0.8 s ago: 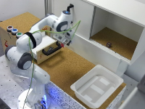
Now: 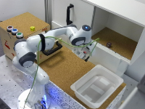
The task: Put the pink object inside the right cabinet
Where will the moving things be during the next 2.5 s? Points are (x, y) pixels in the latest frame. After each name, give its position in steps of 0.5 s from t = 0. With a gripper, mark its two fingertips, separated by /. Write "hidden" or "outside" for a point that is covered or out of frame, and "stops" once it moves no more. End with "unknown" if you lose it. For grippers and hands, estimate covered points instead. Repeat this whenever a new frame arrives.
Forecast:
small pink block: (85, 53) (94, 49) (104, 48) (112, 49) (115, 49) (118, 49)
gripper: (86, 53)/(83, 51) (95, 49)/(92, 47) (106, 48)/(102, 47) (113, 50)/(110, 49) (116, 50)/(113, 49) (120, 48)/(117, 47)

